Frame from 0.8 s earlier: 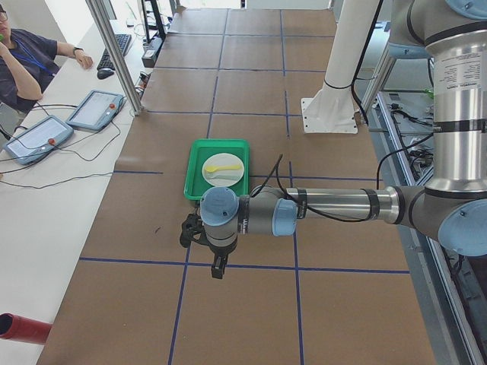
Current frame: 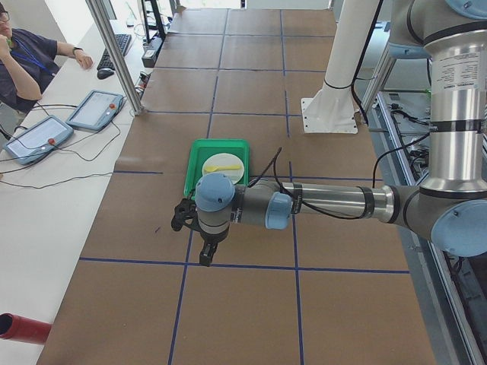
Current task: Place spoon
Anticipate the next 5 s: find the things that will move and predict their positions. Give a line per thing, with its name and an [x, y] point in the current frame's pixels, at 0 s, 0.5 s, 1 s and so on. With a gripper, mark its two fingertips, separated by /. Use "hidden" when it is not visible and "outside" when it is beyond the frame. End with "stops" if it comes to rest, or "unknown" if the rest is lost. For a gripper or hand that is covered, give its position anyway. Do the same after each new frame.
gripper: [205, 266]/[207, 260] [206, 230]/[208, 225] [208, 194]/[209, 190] [212, 182]/[213, 178] [217, 177]/[217, 173] [222, 172]/[222, 169] [223, 171]/[223, 167] stops

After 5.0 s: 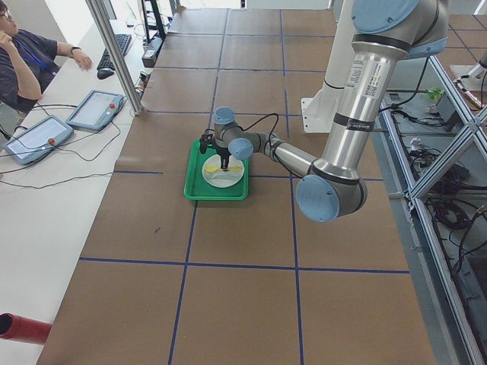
yellow spoon: [222, 167] [220, 162] [218, 157] [217, 152] [218, 149] [219, 151] [220, 152] [220, 152] [220, 152] hidden hidden
gripper: [224, 170]/[224, 167] [223, 164]/[223, 162] [221, 159]/[221, 157] [221, 154]/[221, 152] [221, 150]/[221, 148] [222, 149]/[222, 146] [222, 147]/[222, 144] [205, 171]/[206, 167] [192, 208]/[194, 202] [200, 244]/[202, 238] [208, 260]/[209, 254]

